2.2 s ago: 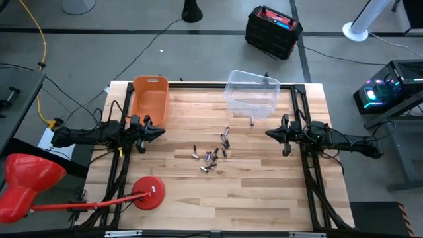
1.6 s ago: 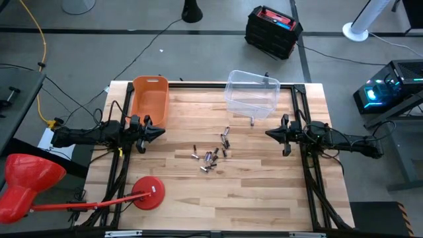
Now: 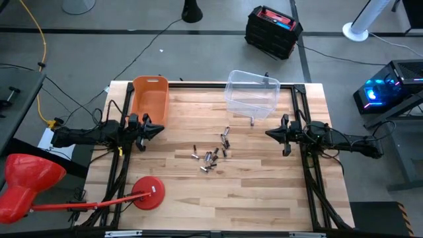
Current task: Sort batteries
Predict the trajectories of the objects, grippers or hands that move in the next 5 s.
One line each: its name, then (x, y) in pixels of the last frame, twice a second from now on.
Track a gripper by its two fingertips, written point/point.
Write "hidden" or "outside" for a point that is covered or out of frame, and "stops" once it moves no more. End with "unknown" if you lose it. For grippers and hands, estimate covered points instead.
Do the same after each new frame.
orange plastic bin: (149, 102) (149, 102) (149, 102) (149, 102) (149, 103) (150, 104) (163, 106) (182, 109) (185, 111) stops
robot's left gripper: (164, 127)/(164, 128) (172, 133)/(172, 133) (187, 145)/(187, 145) (188, 124)/(188, 130) (162, 91)/(162, 91) (161, 92)/(161, 92) (180, 105)/(180, 105) (194, 114)/(194, 114) (191, 151)/(191, 151) (197, 144)/(194, 149) (197, 145)/(193, 149)
robot's right gripper: (265, 132)/(265, 132) (265, 131)/(265, 131) (277, 122)/(277, 122) (255, 120)/(255, 118) (242, 114)/(242, 114) (236, 109)/(236, 109) (236, 111)/(236, 111) (235, 112)/(235, 112) (235, 119)/(235, 119) stops

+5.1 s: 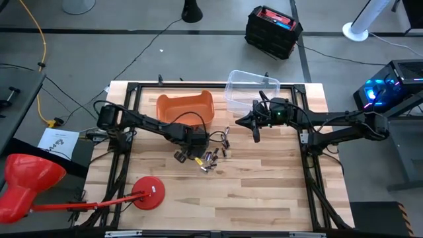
thin grey battery: (223, 138) (223, 138) (223, 138) (223, 138) (223, 138) hidden hidden hidden (215, 139) stops
robot's left gripper: (196, 145)/(193, 149) (195, 148)/(195, 149) (192, 121)/(192, 121) (184, 104)/(185, 109) (193, 122)/(195, 128) (201, 135)/(202, 143) (199, 140)/(200, 147) (198, 138)/(199, 146) (188, 130)/(191, 137) (191, 130)/(194, 137) (197, 132)/(199, 138)
robot's right gripper: (236, 122)/(236, 122) (236, 123)/(236, 123) (236, 123)/(236, 123) (236, 124)/(236, 124) (232, 145)/(232, 143) (223, 135)/(225, 130) (230, 132)/(228, 127) (230, 134)/(229, 133) (233, 119)/(233, 118) (252, 90)/(253, 88) (249, 99)/(252, 94)

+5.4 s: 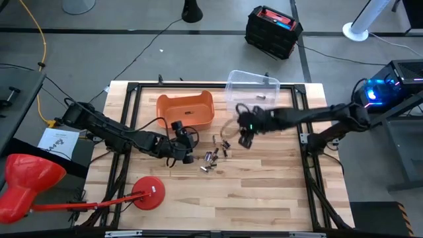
silver battery: hidden (252, 122) hidden hidden hidden hidden hidden (254, 96) stops
robot's left gripper: (196, 133)/(198, 140) (195, 133)/(197, 140) (195, 133)/(197, 140) (195, 133)/(197, 140) (195, 133)/(197, 140) (195, 133)/(197, 140) (201, 143)/(202, 150) (197, 152)/(198, 159) (196, 153)/(195, 158) (216, 141)/(216, 141) (225, 84)/(225, 85)
robot's right gripper: (239, 130)/(242, 125) (250, 123)/(256, 121) (250, 121)/(255, 120) (248, 123)/(251, 122) (241, 112)/(242, 111) (249, 93)/(252, 91) (240, 103)/(244, 98) (241, 114)/(244, 108) (242, 115)/(244, 109) (241, 115)/(244, 109) (240, 111)/(243, 105)

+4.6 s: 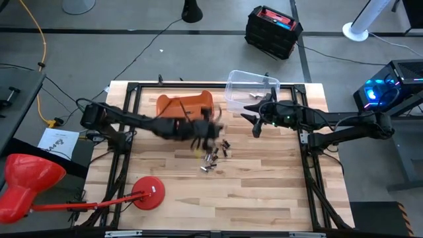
silver battery: (209, 157) (209, 157) (209, 157) (209, 157) (209, 157) (209, 157) hidden (196, 164) (191, 167) (188, 167) (186, 168)
robot's left gripper: (223, 125)/(223, 126) (226, 82)/(226, 83) (239, 90)/(240, 93) (225, 101)/(226, 107) (210, 142)/(211, 149) (209, 148)/(211, 153) (205, 152)/(207, 157) (183, 157)/(183, 164) (167, 170)/(165, 176) (171, 174)/(169, 181) (168, 178)/(167, 185)
robot's right gripper: (241, 114)/(244, 108) (240, 111)/(243, 104) (240, 110)/(242, 103) (239, 114)/(241, 108) (235, 138)/(236, 131) (231, 137)/(232, 130) stops

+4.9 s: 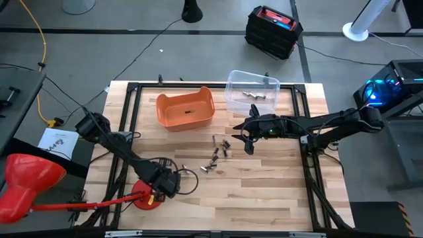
robot's left gripper: (168, 178)/(166, 185) (169, 174)/(171, 181) (171, 173)/(171, 180) (174, 173)/(169, 178) (174, 176)/(169, 180) (173, 175)/(170, 178) (189, 164)/(189, 164) (223, 110)/(223, 110) (242, 81)/(243, 82) (231, 96)/(232, 102) (214, 146)/(213, 152)
robot's right gripper: (232, 135)/(233, 129) (232, 135)/(233, 129) (232, 135)/(233, 129) (232, 136)/(233, 129) (232, 136)/(233, 129) (232, 136)/(233, 129) (232, 136)/(233, 129) (244, 124)/(245, 117) (245, 124)/(246, 116) (245, 124)/(246, 116) (235, 139)/(237, 133)

